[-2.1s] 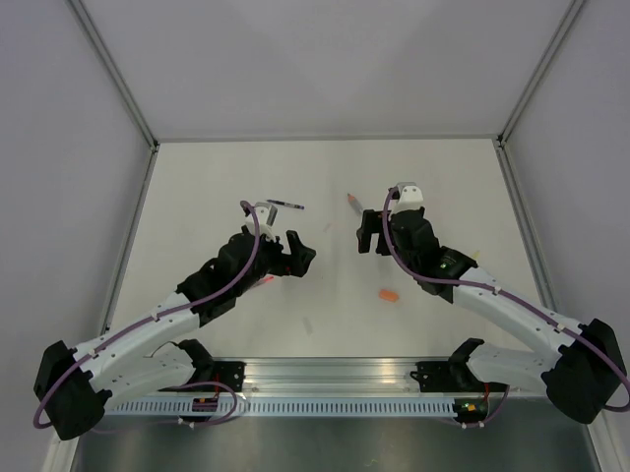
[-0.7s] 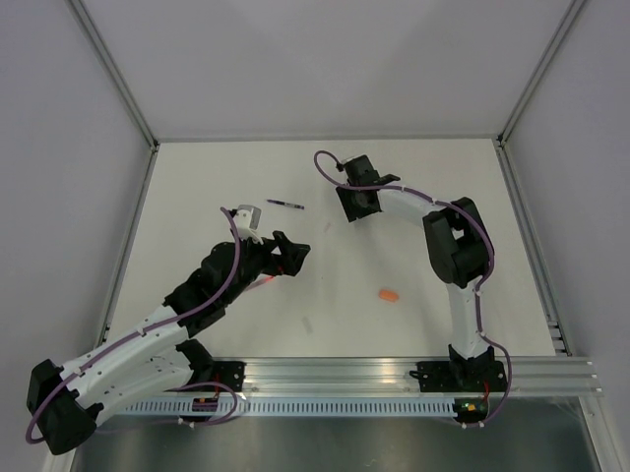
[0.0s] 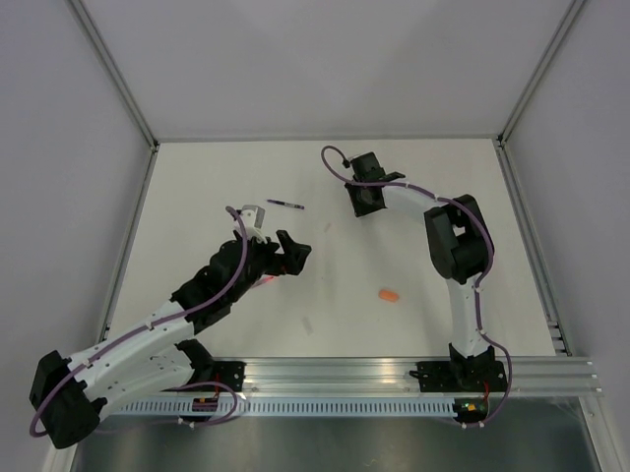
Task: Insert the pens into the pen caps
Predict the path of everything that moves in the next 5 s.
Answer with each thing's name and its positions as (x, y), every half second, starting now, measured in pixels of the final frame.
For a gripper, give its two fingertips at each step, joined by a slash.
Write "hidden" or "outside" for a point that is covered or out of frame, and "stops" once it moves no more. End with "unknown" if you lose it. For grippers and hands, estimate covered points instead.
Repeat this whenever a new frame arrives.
orange highlighter with grey barrel: hidden (355, 226) (330, 227) (320, 230) (326, 239) (326, 246) (324, 252) (321, 256) (319, 256) (317, 253) (315, 251)
robot's left gripper: (280, 243)/(308, 246) (279, 243)/(302, 235) (301, 230)/(318, 225) (316, 234)/(325, 232) (331, 237)/(332, 237) (329, 245)/(329, 246) (328, 250)/(328, 251) (327, 256)/(327, 258) stops
robot's right gripper: (359, 214)/(365, 212) (358, 238)/(364, 237) (333, 243)/(339, 240) (322, 246)/(328, 243) (321, 262)/(332, 254) (321, 272)/(324, 267) (321, 277)/(327, 267) (319, 280)/(323, 272) (314, 277)/(315, 273) (311, 272)/(312, 269) (313, 282)/(320, 269)

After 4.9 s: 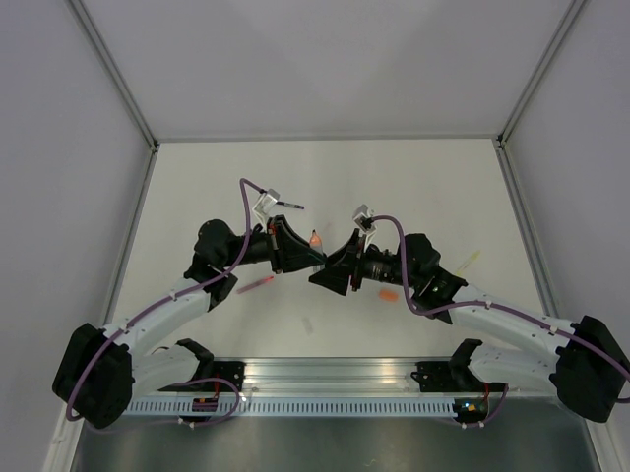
orange highlighter with grey barrel: (317, 252) (300, 246) (281, 256) (271, 253) (268, 251) (268, 251) (267, 251) (267, 251) (277, 256) (303, 267) (305, 267)
robot's left gripper: (326, 255)/(326, 257) (309, 248)/(311, 249) (287, 256)/(290, 257) (277, 251)/(279, 251) (274, 249)/(276, 249) (274, 249)/(276, 249) (273, 249)/(276, 250) (272, 249)/(275, 249) (282, 254)/(284, 255) (308, 269)/(310, 270) (311, 270)/(313, 271)
robot's right gripper: (310, 278)/(316, 266) (359, 278)/(382, 278) (357, 264)/(376, 246) (376, 296)/(387, 276) (381, 301)/(391, 282) (385, 302)/(393, 287) (386, 298)/(393, 286) (388, 298)/(393, 288) (381, 273)/(385, 268) (350, 213)/(358, 212) (319, 229)/(327, 228)

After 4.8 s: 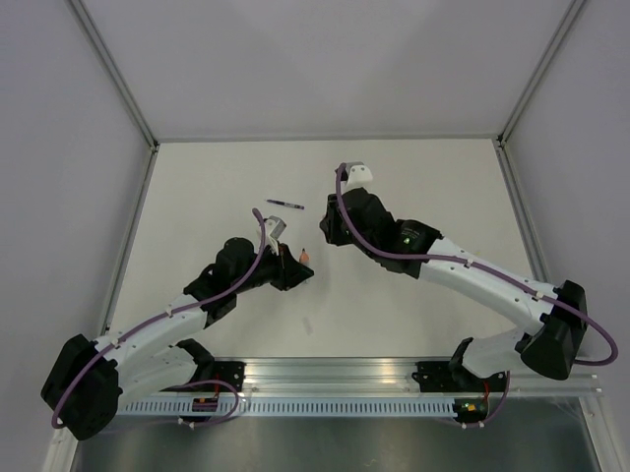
orange highlighter with grey barrel: (304, 267) (305, 267) hidden hidden (298, 265) (301, 271) (285, 259) (265, 259) (248, 264) (247, 269) (247, 270)
orange pen cap: hidden (304, 228) hidden hidden (300, 243) (305, 263) (311, 271) (308, 278) (307, 283) hidden hidden
robot's left gripper: (310, 269)/(312, 270) (311, 270)/(313, 271) (310, 268)/(312, 269) (306, 269)/(309, 271) (307, 266)/(309, 268) (309, 270)/(310, 272) (289, 258)/(292, 259) (263, 250)/(266, 250) (252, 261)/(255, 261) (254, 267)/(257, 268) (253, 269)/(256, 269)
robot's right gripper: (324, 223)/(332, 222) (304, 230)/(312, 228) (299, 244)/(307, 242) (297, 249)/(306, 248) (294, 250)/(318, 245) (319, 286)/(338, 268) (335, 256)/(357, 249) (319, 266)/(337, 259) (302, 275)/(315, 259) (313, 293)/(321, 275) (306, 287)/(312, 272)

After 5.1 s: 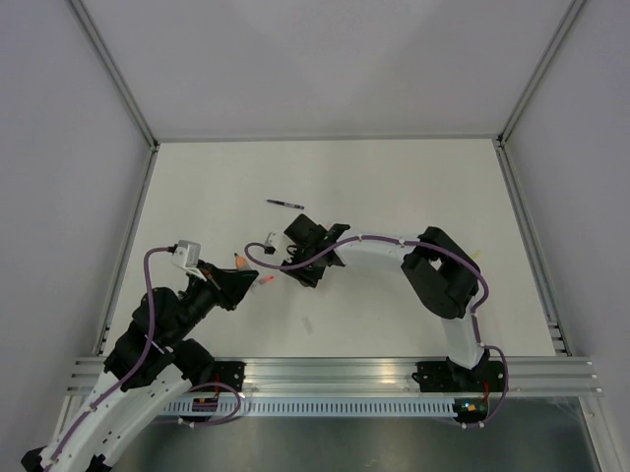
orange highlighter with grey barrel: (247, 270) (248, 270) (248, 270) (253, 270) (267, 269) (282, 269) (285, 269) (283, 269) hidden hidden hidden
orange pen cap: hidden (313, 275) (313, 276) (316, 274) (319, 272) hidden (285, 220) (277, 230) (270, 246) hidden (270, 258)
robot's left gripper: (253, 269)/(256, 270) (255, 270)/(257, 270) (255, 270)/(258, 270) (258, 269)/(261, 270) (273, 269)/(276, 270) (289, 272)/(292, 273) (290, 271)/(293, 272) (289, 271)/(292, 272) (288, 269)/(291, 270) (285, 274)/(287, 275) (284, 275)/(286, 276)
robot's right gripper: (306, 284)/(310, 272) (309, 277)/(314, 267) (309, 278)/(315, 266) (312, 274)/(315, 268) (319, 258)/(324, 253) (305, 201)/(312, 198) (279, 217)/(286, 215) (273, 229)/(281, 226) (268, 245)/(276, 241) (269, 252)/(277, 249) (267, 256)/(275, 252)

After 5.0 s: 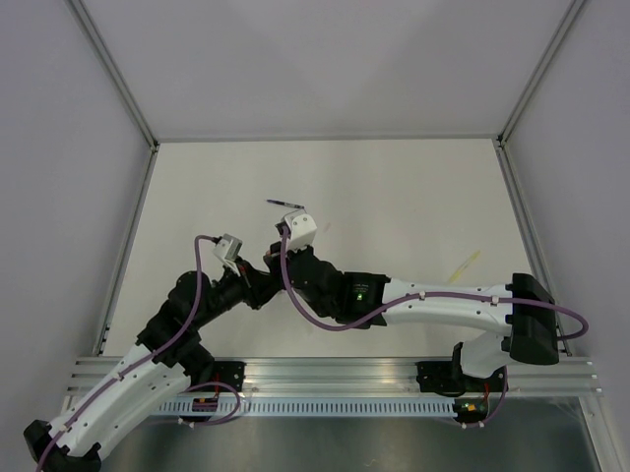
orange highlighter with grey barrel: hidden (276, 274) (280, 281) (282, 292) (281, 296) (280, 297) (281, 297) (285, 300) (284, 306) (282, 308) (284, 298)
orange pen cap: (270, 258) (271, 258) (274, 265) (276, 275) (275, 279) (274, 280) (274, 282) (280, 285) (279, 292) (275, 295) (274, 285)
robot's left gripper: (284, 275)/(286, 277) (284, 273)/(286, 275) (291, 282)/(293, 285) (294, 292)/(295, 295) (293, 294)/(293, 297) (293, 296)/(293, 299) (293, 288)/(293, 310) (286, 273)/(287, 300) (288, 271)/(290, 287) (286, 288)/(286, 291) (283, 271)/(283, 275)
robot's right gripper: (267, 256)/(275, 252) (271, 263)/(292, 253) (298, 306)/(312, 285) (291, 320)/(299, 300) (280, 322)/(286, 306) (276, 316)/(278, 312) (277, 316)/(277, 314) (283, 320)/(283, 318) (282, 327)/(283, 325) (284, 329)/(284, 326) (286, 308)/(287, 305)

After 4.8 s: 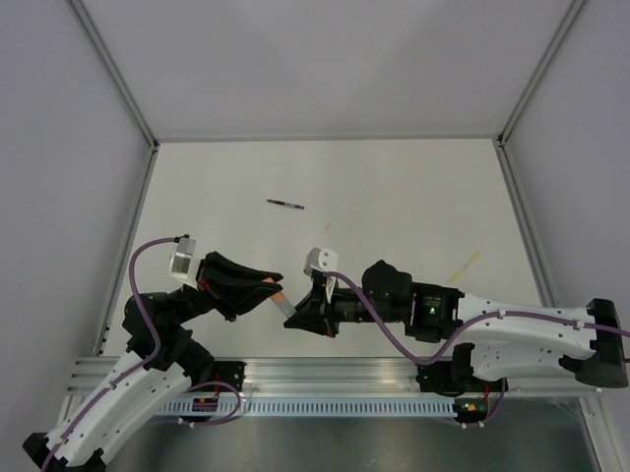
orange highlighter with grey barrel: (282, 303) (288, 288) (291, 276) (290, 264) (298, 243) (322, 229) hidden hidden hidden (359, 243) (359, 243)
orange pen cap: (273, 290) (278, 275) (279, 264) (279, 251) (290, 229) (318, 215) hidden hidden hidden (357, 228) (357, 228)
robot's left gripper: (284, 279)/(284, 283) (289, 259)/(290, 263) (289, 253)/(289, 257) (282, 247)/(282, 250) (301, 245)/(303, 258) (297, 252)/(309, 268) (256, 257)/(282, 257) (246, 255)/(273, 253) stops
robot's right gripper: (285, 316)/(286, 314) (295, 296)/(296, 293) (296, 291)/(297, 288) (290, 286)/(290, 283) (294, 261)/(294, 258) (323, 245)/(326, 243) (355, 255)/(358, 254) (361, 254)/(364, 254) (359, 253)/(368, 252) (420, 232)/(436, 237) (447, 250)/(463, 260)

